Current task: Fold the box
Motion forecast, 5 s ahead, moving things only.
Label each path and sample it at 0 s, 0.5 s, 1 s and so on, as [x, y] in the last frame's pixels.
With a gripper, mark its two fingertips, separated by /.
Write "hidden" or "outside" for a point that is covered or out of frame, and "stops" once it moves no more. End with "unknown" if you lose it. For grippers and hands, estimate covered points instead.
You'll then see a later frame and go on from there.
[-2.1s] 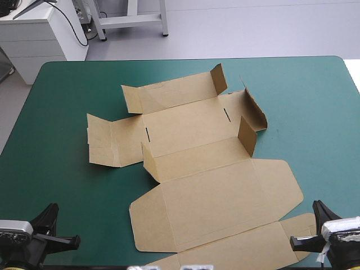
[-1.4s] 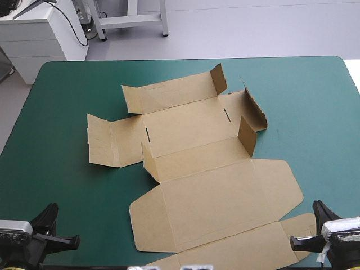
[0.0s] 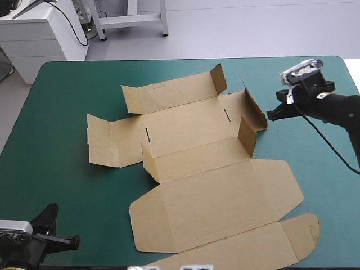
brown cardboard box: [205, 170] [205, 170] [205, 170] [207, 170] [210, 170] [208, 176] [183, 181] [168, 177] [170, 170] stops
right gripper: [278, 96]/[282, 92] [250, 104]/[260, 96] [246, 104]/[252, 100] [232, 94]/[237, 91] [216, 83]/[219, 80] [194, 80]/[196, 76] [160, 93]/[162, 87] [141, 97]/[143, 91] [145, 97]/[147, 91] [149, 102]/[150, 90] [149, 105]/[152, 86]

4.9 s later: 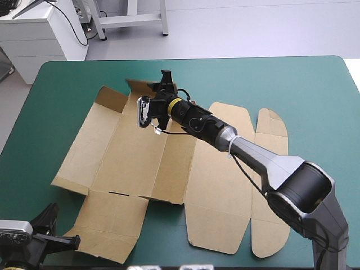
brown cardboard box: [170, 169] [170, 169] [170, 169] [170, 169] [170, 169] [170, 169] [171, 169] [165, 165] [173, 165] [182, 169] [186, 173]
left gripper: [52, 204]/[57, 204] [44, 184]/[49, 184] [39, 146]/[44, 146] [49, 134]/[51, 137] [54, 137]/[54, 141] [75, 145]/[68, 152] [93, 160]/[86, 162] [89, 153]/[85, 155] [107, 122]/[104, 121] [143, 100]/[141, 98] [159, 99]/[158, 95]
right gripper: [147, 105]/[149, 85] [155, 105]/[163, 90] [191, 124]/[206, 110] [247, 153]/[264, 143] [275, 175]/[295, 167] [278, 178]/[299, 170] stops

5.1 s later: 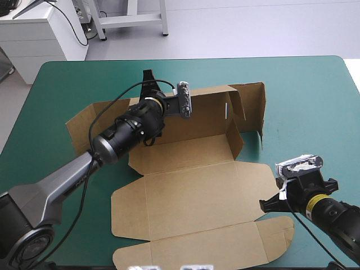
brown cardboard box: [187, 174] [189, 179] stops
left gripper: [161, 99]/[161, 95] [162, 113]/[162, 110] [161, 119]/[161, 115] stops
right gripper: [277, 181]/[297, 173] [280, 174]/[301, 167] [291, 140]/[312, 132] [276, 88]/[289, 81] [262, 89]/[267, 85] [264, 100]/[266, 97] [259, 123]/[260, 119] [249, 144]/[255, 136] [238, 157]/[253, 142] [236, 148]/[251, 138] [235, 139]/[249, 134]

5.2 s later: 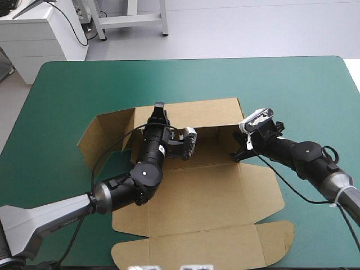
brown cardboard box: [188, 181] [193, 178] [199, 170] [197, 165] [197, 164] [199, 165] [200, 168] [202, 170] [203, 177] [205, 183] [209, 180]
left gripper: [162, 119]/[162, 115] [164, 124]/[165, 112] [172, 135]/[174, 114] [182, 151]/[185, 130] [134, 126]/[131, 104] [60, 100]/[63, 92] [48, 102]/[50, 96] [50, 109]/[49, 103] [51, 113]/[48, 106] stops
right gripper: [234, 135]/[248, 133] [233, 131]/[244, 128] [234, 119]/[241, 117] [231, 112]/[237, 109] [231, 111]/[236, 108] [233, 110]/[239, 108] [241, 113]/[247, 111] [250, 115]/[256, 115] [255, 124]/[261, 124] [251, 129]/[257, 129] [243, 118]/[249, 117]

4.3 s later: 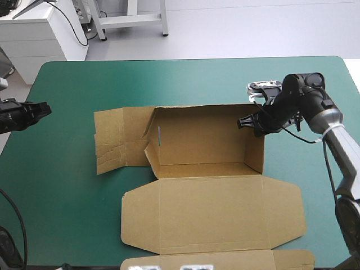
brown cardboard box: [204, 184] [208, 181] [211, 179] [211, 177] [211, 175] [213, 169] [209, 159] [194, 142] [201, 135] [211, 134] [222, 136]
left gripper: [50, 112]/[48, 106] [50, 112]/[48, 106] [50, 112]/[48, 106] [52, 113]/[49, 106] [53, 114]/[50, 107] [54, 114]/[51, 108] [59, 115]/[56, 110] [70, 117]/[68, 112] [111, 112]/[111, 108] [136, 107]/[136, 102] [145, 100]/[144, 95]
right gripper: [254, 134]/[260, 134] [246, 122]/[252, 122] [240, 114]/[246, 112] [241, 121]/[248, 118] [243, 123]/[250, 120] [246, 117]/[252, 114] [248, 107]/[253, 105] [248, 91]/[253, 89] [247, 86]/[251, 84] [248, 86]/[252, 84] [254, 87]/[259, 85]

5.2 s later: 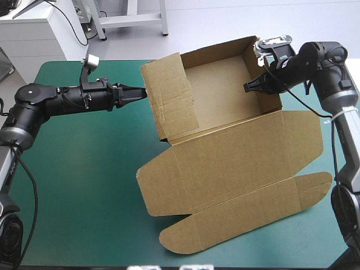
brown cardboard box: [228, 137] [225, 135] [222, 133] [219, 132] [220, 133] [222, 135] [219, 132] [218, 129] [215, 130] [214, 131] [216, 134]
left gripper: [146, 96]/[146, 91] [149, 94]/[149, 89] [152, 93]/[152, 88] [158, 93]/[157, 88] [167, 95]/[162, 88] [171, 98]/[164, 89] [169, 105]/[154, 98] [161, 106]/[148, 104] [157, 103]/[151, 103] [157, 104]/[150, 104] [163, 105]/[150, 107]
right gripper: [258, 88]/[263, 86] [258, 87]/[262, 85] [257, 86]/[262, 84] [255, 84]/[259, 81] [250, 80]/[255, 78] [250, 80]/[254, 78] [249, 79]/[253, 77] [250, 77]/[255, 75] [248, 82]/[253, 79] stops

